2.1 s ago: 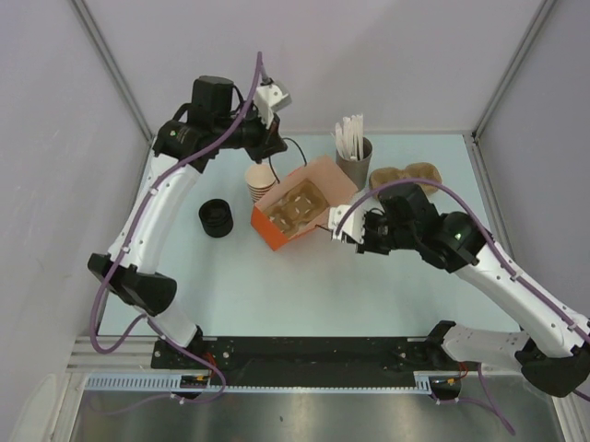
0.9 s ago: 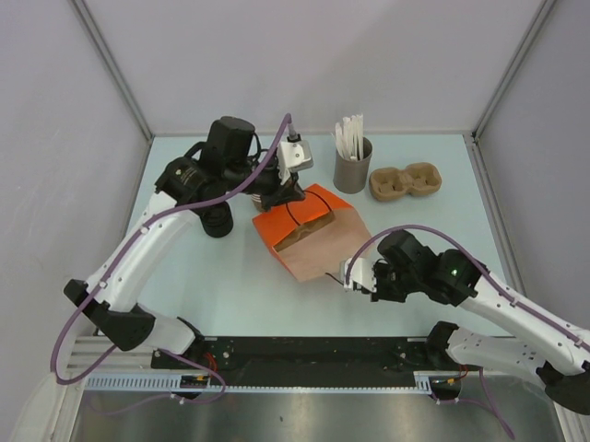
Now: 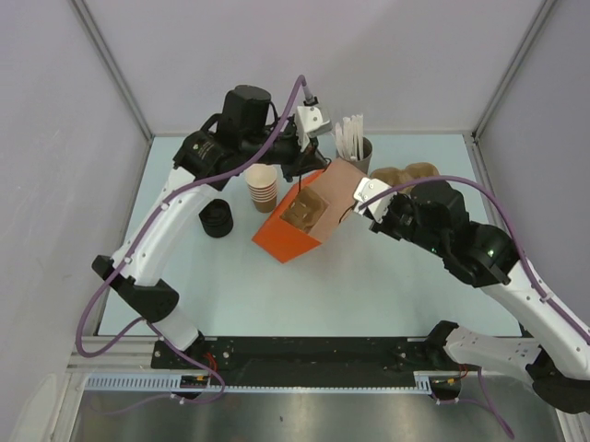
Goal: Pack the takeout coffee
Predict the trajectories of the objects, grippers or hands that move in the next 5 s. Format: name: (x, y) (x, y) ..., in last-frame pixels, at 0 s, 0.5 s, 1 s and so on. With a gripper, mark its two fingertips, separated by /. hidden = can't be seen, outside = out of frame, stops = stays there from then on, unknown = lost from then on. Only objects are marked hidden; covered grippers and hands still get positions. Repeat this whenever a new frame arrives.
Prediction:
orange paper bag: (306, 214) (332, 227) (356, 239) (369, 234) (393, 224) (418, 211) (446, 213) (450, 210) (449, 221) stops
brown pulp cup carrier: (299, 220) (327, 236) (353, 251) (366, 249) hidden hidden hidden hidden hidden hidden hidden
robot's left gripper: (328, 164)/(328, 165) (334, 166)/(336, 174) (332, 154)/(339, 176) (321, 148)/(331, 170) (315, 147)/(327, 170) (314, 150)/(326, 173) (312, 151)/(324, 174) (310, 149)/(323, 173) (310, 149)/(323, 173) (304, 144)/(322, 175) (253, 136)/(279, 160)
robot's right gripper: (373, 206)/(373, 206) (388, 195)/(388, 195) (409, 194)/(409, 194) (429, 179)/(429, 179) (452, 167)/(452, 167) (477, 166)/(477, 166) (485, 183)/(485, 183) (476, 198)/(477, 197) (477, 210)/(478, 209) (462, 216)/(493, 193) (445, 179)/(489, 155)

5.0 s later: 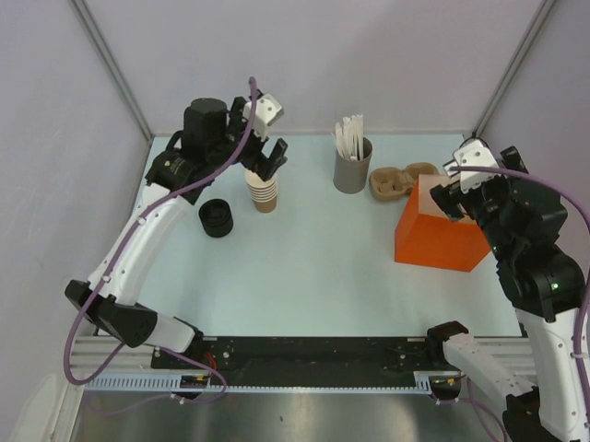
brown paper cup: (262, 180) (262, 180) (262, 180) (262, 180) (262, 180) (262, 180) (262, 180) (262, 180) (263, 179) (262, 176) (261, 166)
robot's left gripper: (262, 132)/(287, 158) (208, 151)/(238, 168) (228, 150)/(253, 162) (238, 157)/(257, 166) (245, 163)/(258, 169) (249, 165)/(257, 169) (251, 166)/(255, 168) (252, 167)/(254, 168) (253, 167)/(253, 167) (252, 165)/(252, 165) (251, 155)/(251, 155)
robot's right gripper: (449, 183)/(494, 159) (386, 168)/(421, 140) (344, 200)/(367, 174) (331, 223)/(348, 195) (332, 225)/(350, 197) stops

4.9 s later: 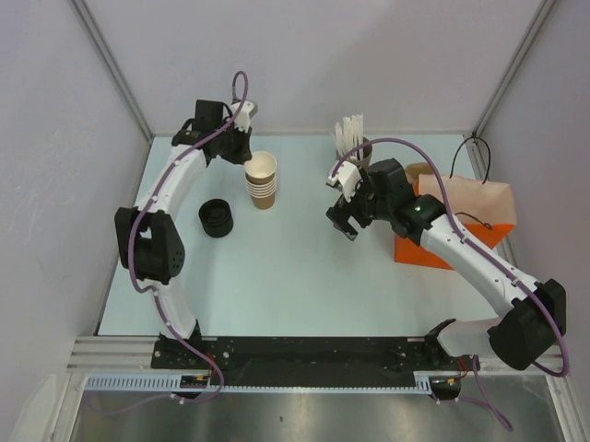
brown paper cup: (261, 169) (260, 155) (270, 157) (299, 220) (301, 246) (305, 248) stops
robot's left gripper: (251, 157)/(251, 157) (250, 142)/(250, 142) (261, 144)/(261, 144) (297, 207)/(297, 207) (299, 234)/(299, 234) (303, 232)/(303, 232) (305, 230)/(305, 230) (303, 229)/(306, 234) (285, 202)/(298, 221) (231, 191)/(253, 213) (214, 212)/(235, 233)
robot's right gripper: (335, 225)/(353, 197) (336, 224)/(354, 197) (343, 217)/(363, 191) (363, 198)/(389, 176) (365, 197)/(391, 175) (365, 197)/(390, 175) (365, 197)/(390, 175) (365, 197)/(391, 175) (363, 199)/(388, 176) (361, 201)/(385, 178) (353, 206)/(375, 181)

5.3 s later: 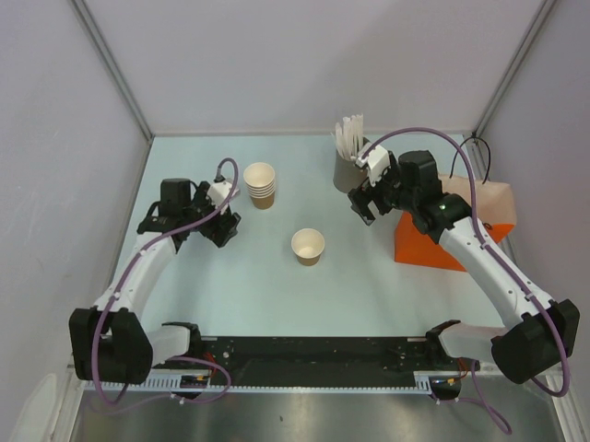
robot's left gripper: (217, 211)/(237, 232) (217, 210)/(234, 226) (221, 214)/(233, 225) (221, 213)/(229, 221) (222, 215)/(226, 219) (222, 212)/(225, 215) (215, 201)/(227, 213) (215, 216)/(226, 227) (214, 218)/(220, 223) (216, 217)/(218, 218) (216, 209)/(217, 211)

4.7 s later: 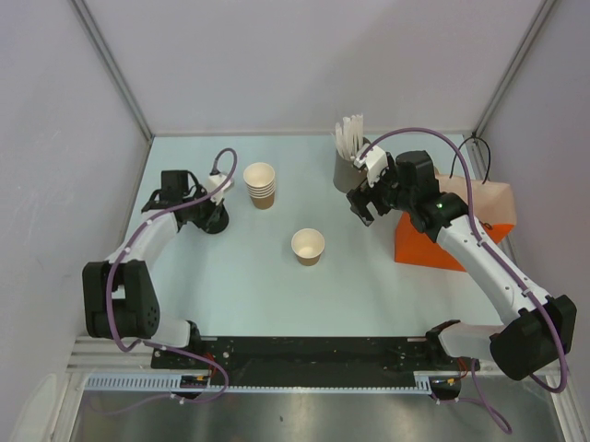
black cup lid: (212, 210) (210, 204) (224, 212) (248, 233) (262, 252) (275, 255) (275, 255) (274, 258) (277, 264) (289, 266) (295, 260)
robot's left gripper: (216, 216)/(218, 217) (217, 206)/(219, 207) (227, 218)/(228, 220) (252, 246)/(252, 248) (261, 265)/(261, 266) (268, 271)/(268, 273) (268, 272)/(268, 273) (268, 272)/(268, 273) (268, 256)/(265, 281) (260, 213)/(267, 248) (277, 212)/(283, 247)
robot's right gripper: (352, 208)/(374, 183) (352, 208)/(374, 183) (341, 231)/(355, 200) (314, 271)/(307, 234) (294, 274)/(285, 241) (278, 272)/(271, 242) (281, 262)/(277, 239) (278, 264)/(276, 256) (281, 269)/(279, 262) (300, 265)/(299, 258) (303, 261)/(302, 253)

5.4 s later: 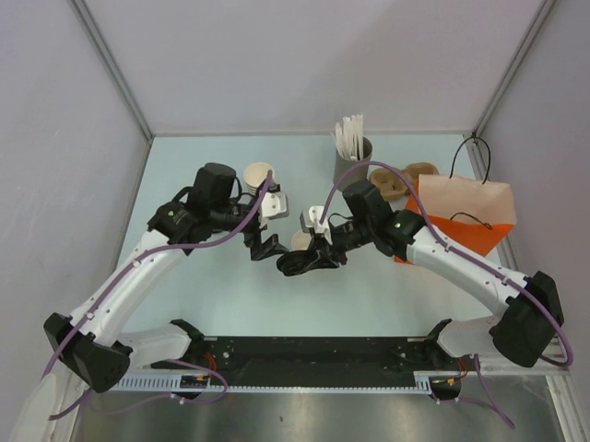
black cup lid: (294, 262) (296, 262) (299, 256) (299, 255) (303, 251) (306, 244) (288, 210) (297, 208) (302, 205) (300, 203) (299, 202)
robot's left gripper: (286, 215)/(289, 251) (294, 229)/(292, 261) (297, 233)/(298, 264) (300, 239)/(300, 259) (302, 240)/(303, 255) (304, 243)/(305, 249) (289, 209)/(293, 213) (297, 196)/(300, 197) (303, 200)/(306, 200) (301, 196)/(304, 196) (301, 195)/(303, 195)
robot's right gripper: (304, 267)/(303, 260) (305, 267)/(303, 261) (304, 261)/(303, 254) (304, 260)/(303, 254) (308, 256)/(307, 250) (310, 256)/(311, 234) (332, 219)/(342, 187) (313, 234)/(317, 203) (299, 235)/(303, 212) (296, 224)/(301, 206) (298, 213)/(300, 206)

